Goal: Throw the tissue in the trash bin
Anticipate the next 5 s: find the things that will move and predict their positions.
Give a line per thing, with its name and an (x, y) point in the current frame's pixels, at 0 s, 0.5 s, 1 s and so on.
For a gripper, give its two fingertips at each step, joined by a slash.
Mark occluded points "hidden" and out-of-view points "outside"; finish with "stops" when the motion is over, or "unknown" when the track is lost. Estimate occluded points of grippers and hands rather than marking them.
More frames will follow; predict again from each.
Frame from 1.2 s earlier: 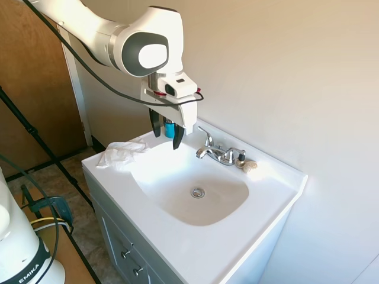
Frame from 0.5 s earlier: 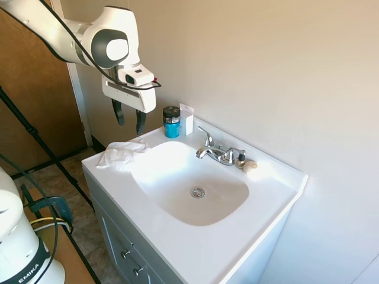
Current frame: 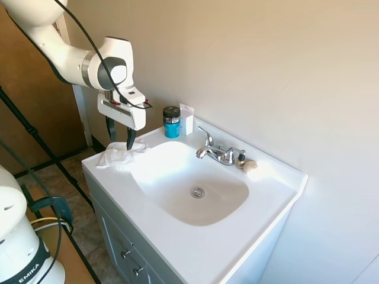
white crumpled tissue: (121, 154) (121, 155) (121, 156) (121, 155) (125, 151) (119, 136) (112, 121) (116, 129) (119, 134) hidden hidden
gripper: (129, 148)/(115, 140) (130, 157)/(117, 148) (128, 159)/(117, 151) (126, 156)/(120, 151) (127, 151)/(126, 150) (122, 126)/(122, 126) (108, 110)/(108, 110) (116, 124)/(116, 124) (119, 128)/(119, 128) (116, 122)/(110, 120) (118, 109)/(108, 106)

